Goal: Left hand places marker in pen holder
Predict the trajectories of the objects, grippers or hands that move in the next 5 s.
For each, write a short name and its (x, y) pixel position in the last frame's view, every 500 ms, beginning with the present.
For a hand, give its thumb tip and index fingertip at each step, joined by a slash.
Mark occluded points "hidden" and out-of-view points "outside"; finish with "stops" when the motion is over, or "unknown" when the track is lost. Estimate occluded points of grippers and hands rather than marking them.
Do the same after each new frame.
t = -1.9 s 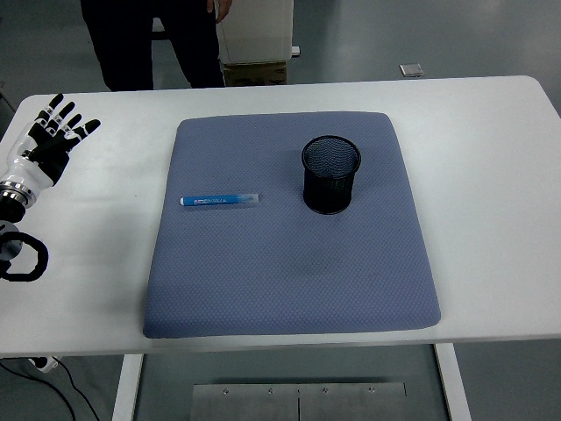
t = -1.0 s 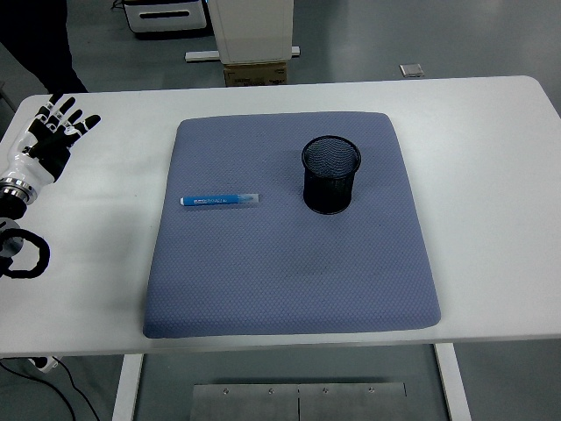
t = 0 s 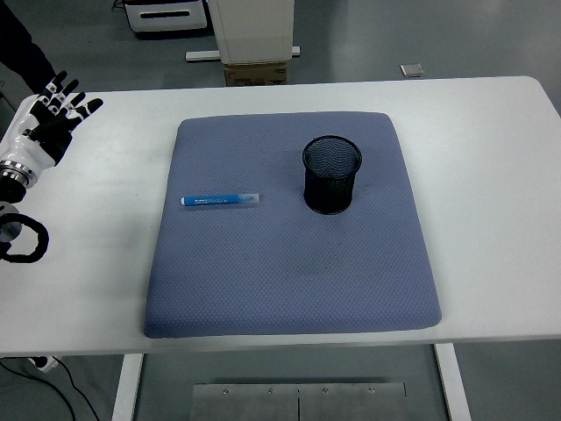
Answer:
black and white robot hand: (102, 102)/(84, 95) (149, 103)/(132, 88) (182, 117)/(170, 86) (195, 159)/(206, 102) (193, 186)/(221, 129) (190, 206)/(226, 154) (194, 210)/(232, 158) (197, 217)/(239, 167) (193, 220)/(238, 171) (197, 224)/(240, 180) (206, 220)/(242, 194)

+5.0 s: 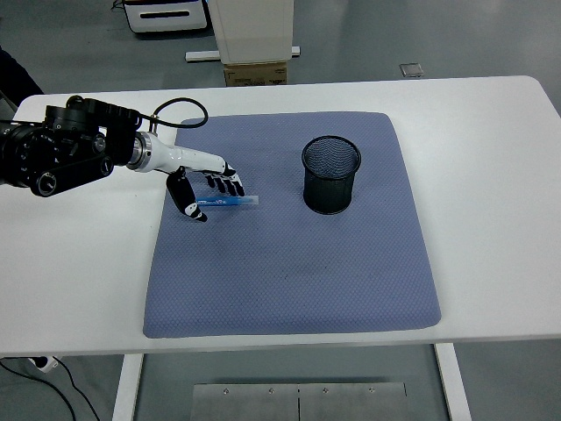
black and white robot hand: (206, 220)/(242, 195) (205, 214)/(243, 189) (207, 215)/(238, 195) (208, 212)/(237, 197) (224, 213)/(243, 207) (225, 213)/(241, 209) (222, 216)/(243, 210) (223, 212)/(237, 210) (227, 211)/(240, 211) (225, 221)/(246, 215) (222, 222)/(242, 217)

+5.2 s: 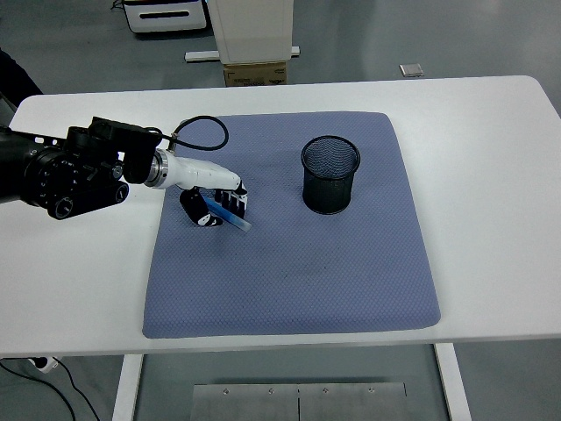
blue marker: (219, 210) (219, 205) (219, 191) (218, 179) (219, 185) (209, 197) (206, 200) stops
black and white robot hand: (221, 223)/(240, 218) (223, 217)/(235, 217) (223, 201)/(235, 200) (226, 181)/(239, 183) (234, 190)/(246, 193) (227, 207)/(241, 208) (228, 199)/(245, 194) (212, 201)/(231, 195) (209, 201)/(227, 196) (208, 207)/(225, 202) (209, 207)/(224, 204)

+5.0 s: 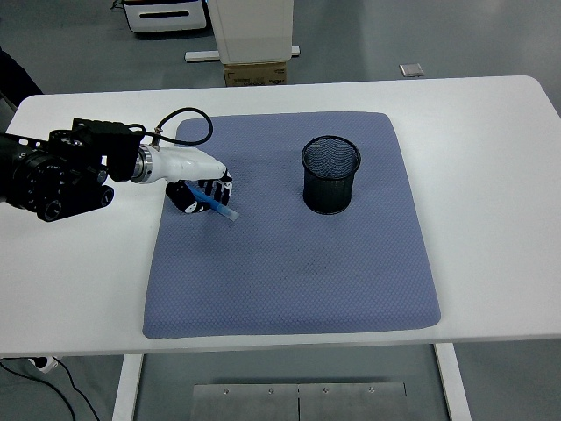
blue marker: (208, 201) (205, 200) (210, 172) (252, 151) (317, 135) (350, 129) (348, 136) (328, 175) stops
black and white robot hand: (209, 207)/(224, 204) (206, 206)/(220, 205) (213, 178)/(226, 176) (258, 156)/(272, 149) (322, 138)/(335, 126) (350, 132)/(363, 117) (351, 129)/(359, 114) (330, 120)/(327, 96) (224, 66)/(206, 54) (109, 99)/(87, 89) (66, 121)/(42, 110)

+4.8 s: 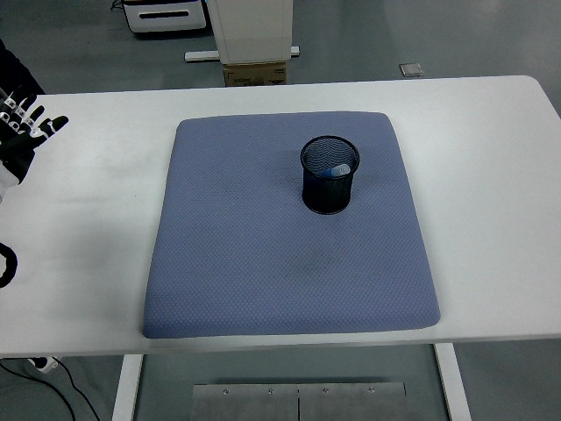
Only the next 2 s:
robot's left hand: (53, 108) (53, 113) (56, 116) (60, 118) (63, 118)

